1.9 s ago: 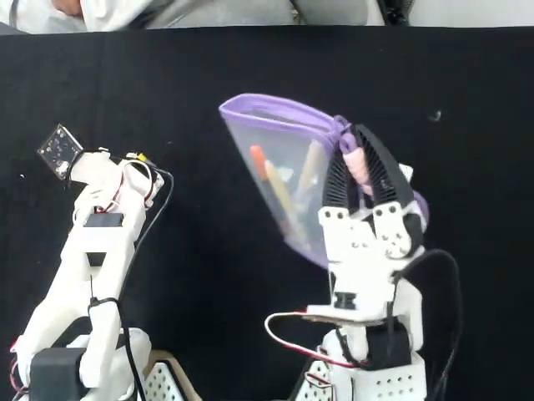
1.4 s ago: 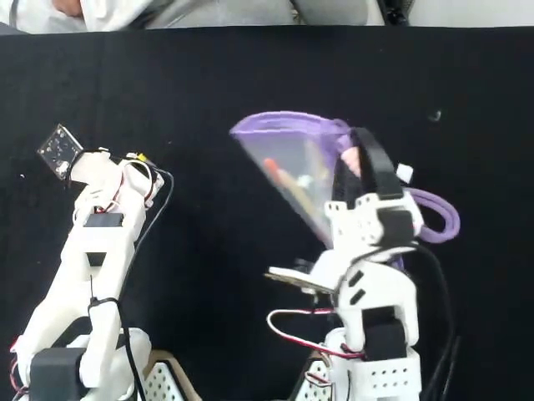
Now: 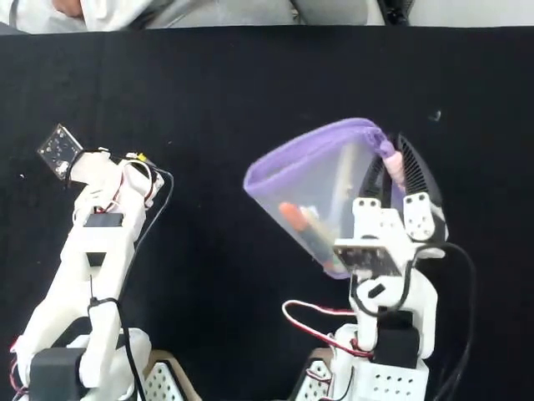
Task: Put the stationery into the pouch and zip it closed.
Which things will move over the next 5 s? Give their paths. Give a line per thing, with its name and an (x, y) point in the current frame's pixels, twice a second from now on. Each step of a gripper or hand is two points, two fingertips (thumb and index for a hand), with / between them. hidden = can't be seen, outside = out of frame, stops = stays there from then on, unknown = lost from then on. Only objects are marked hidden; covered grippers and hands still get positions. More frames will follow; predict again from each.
purple mesh zip pouch: (334, 195) (332, 193) (309, 203) (285, 222) (268, 215) (240, 180) (217, 156) (215, 176) (213, 197) (220, 197) (240, 193)
left gripper: (136, 157)/(142, 155) (136, 157)/(142, 155) (128, 156)/(133, 155) (128, 156)/(133, 155) (120, 156)/(126, 154) (81, 155)/(87, 153) (47, 156)/(54, 153) (33, 161)/(39, 158) (19, 166)/(25, 163) (13, 168)/(19, 165) (13, 168)/(19, 165)
right gripper: (384, 144)/(400, 134) (378, 153)/(391, 147) (335, 153)/(347, 144) (326, 164)/(341, 154) (312, 134)/(326, 124) (268, 79)/(283, 68) (230, 45)/(247, 33) (223, 94)/(237, 82) (216, 143)/(227, 131) (228, 142)/(239, 132) (237, 104)/(249, 93)

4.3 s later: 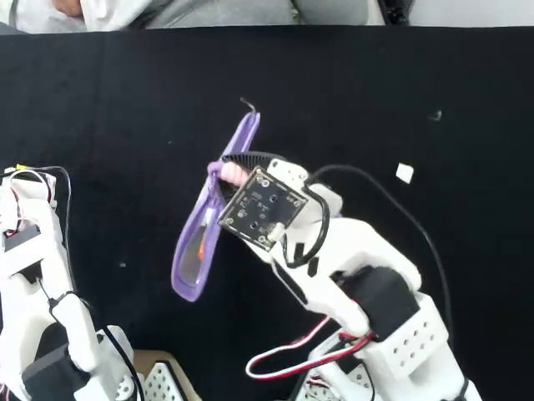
purple mesh zip pouch: (214, 205) (230, 190) (255, 197) (214, 179) (207, 172) (206, 164) (201, 158) (195, 153) (188, 140) (184, 151) (195, 171)
left gripper: (13, 168)/(19, 165) (13, 168)/(19, 165) (13, 168)/(19, 165) (13, 168)/(19, 165) (63, 157)/(71, 155) (121, 160)/(129, 158) (168, 191)/(176, 191) (214, 221)/(223, 225) (160, 180)/(166, 183) (98, 166)/(108, 164) (62, 166)/(85, 155)
right gripper: (214, 166)/(224, 155) (240, 114)/(252, 103) (233, 90)/(245, 78) (210, 112)/(223, 100) (199, 94)/(210, 82) (193, 84)/(204, 74) (189, 79)/(201, 68) (185, 73)/(197, 62) (188, 76)/(200, 65) (191, 76)/(203, 65) (195, 83)/(206, 72)

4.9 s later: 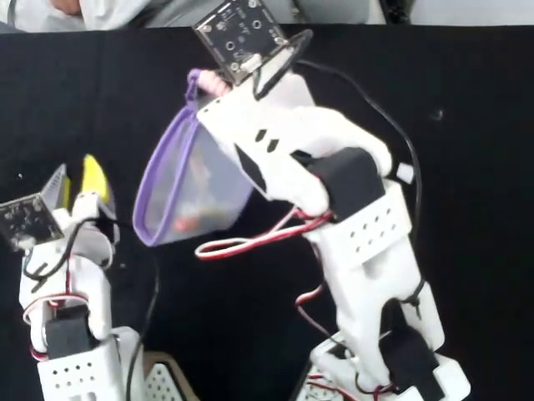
purple mesh zip pouch: (197, 174) (185, 162) (192, 161) (197, 161) (196, 163) (195, 164) (190, 164) (185, 169) (181, 179) (178, 189) (169, 191)
left gripper: (64, 165)/(88, 155) (53, 172)/(75, 159) (99, 170)/(122, 162) (137, 169)/(162, 165) (150, 171)/(181, 169) (170, 159)/(206, 162) (177, 145)/(205, 149) (175, 155)/(194, 158) (171, 175)/(187, 179) (168, 195)/(181, 199) (157, 198)/(171, 203)
right gripper: (197, 84)/(209, 73) (186, 79)/(198, 68) (193, 79)/(205, 68) (199, 79)/(210, 69) (200, 83)/(211, 72) (201, 85)/(213, 73) (201, 87)/(213, 75) (207, 90)/(218, 78) (223, 92)/(234, 81) (239, 95)/(250, 84) (246, 105)/(256, 94)

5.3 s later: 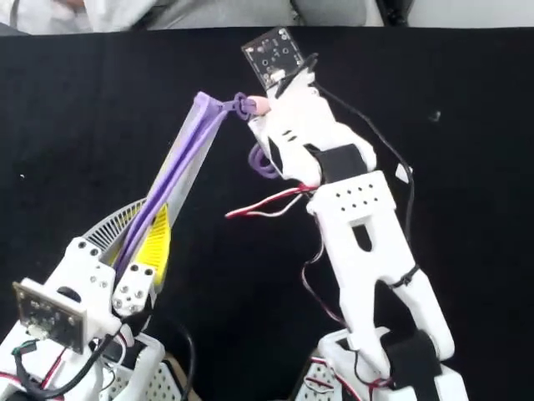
purple mesh zip pouch: (164, 192) (161, 201) (154, 206) (130, 197) (132, 198) (131, 194) (136, 195) (133, 192) (131, 190) (132, 190) (138, 195)
left gripper: (150, 197)/(165, 203) (139, 199)/(154, 204) (123, 202)/(139, 208) (90, 213)/(108, 218) (94, 208)/(111, 214) (92, 206)/(111, 211) (95, 206)/(113, 210) (97, 202)/(115, 206) (96, 201)/(113, 206) (95, 202)/(114, 207) (102, 203)/(120, 209)
right gripper: (249, 113)/(259, 101) (251, 122)/(264, 109) (259, 130)/(276, 117) (288, 137)/(311, 123) (285, 115)/(312, 99) (216, 126)/(247, 102) (185, 126)/(218, 95) (179, 117)/(208, 84) (174, 106)/(189, 86) (173, 103)/(185, 90) (183, 95)/(208, 70)

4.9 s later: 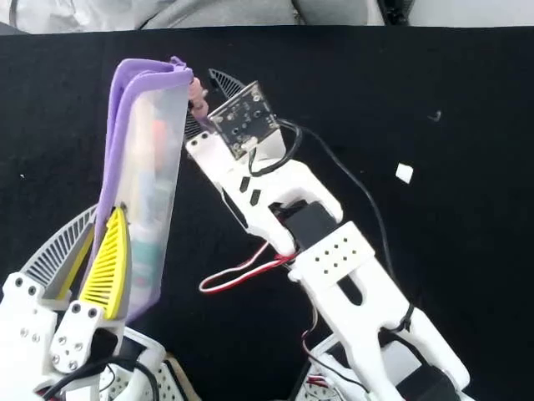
purple mesh zip pouch: (138, 194) (141, 198) (145, 201) (149, 208) (161, 218) (185, 223) (212, 226) (223, 223) (225, 221) (219, 226) (219, 226)
left gripper: (100, 203)/(118, 208) (108, 205)/(126, 211) (115, 208)/(134, 214) (113, 203)/(132, 209) (120, 199)/(136, 205) (117, 203)/(130, 207) (111, 208)/(121, 212) (119, 209)/(128, 213) (143, 206)/(150, 210) (149, 207)/(156, 211) (157, 205)/(164, 209)
right gripper: (183, 96)/(209, 69) (183, 93)/(201, 74) (183, 90)/(194, 78) (195, 95)/(204, 85) (214, 114)/(223, 104) (222, 121)/(231, 112) (227, 125)/(237, 116) (230, 124)/(239, 116) (234, 125)/(243, 118) (239, 142)/(253, 127) (262, 119)/(277, 107)
human hand: outside outside outside outside outside outside (53, 6)/(40, 7) (71, 18)/(59, 23) (70, 22)/(65, 31) (74, 25)/(64, 32) (74, 26)/(64, 32)

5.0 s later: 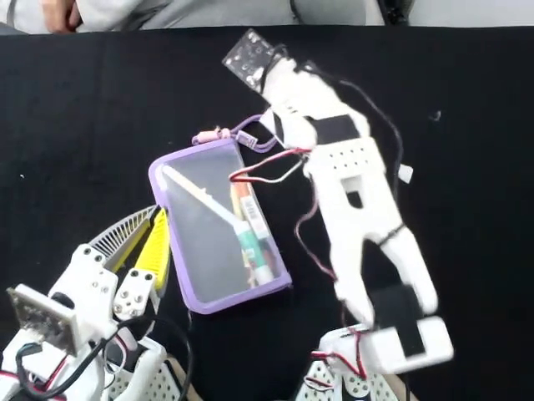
left gripper: (157, 205)/(164, 209) (108, 180)/(115, 181) (79, 170)/(86, 169) (95, 186)/(101, 186) (123, 203)/(129, 203) (134, 212)/(140, 212) (145, 226)/(151, 226) (149, 252)/(155, 254) (133, 262)/(138, 264) (128, 262)/(134, 263) (127, 261)/(133, 262)
right gripper: (262, 119)/(277, 107) (297, 104)/(311, 93) (321, 116)/(335, 106) (326, 161)/(338, 154) (322, 189)/(332, 184) (313, 209)/(323, 204) (307, 232)/(316, 227) (309, 260)/(318, 255) (311, 271)/(320, 266) (319, 270)/(328, 265) (336, 268)/(345, 265)

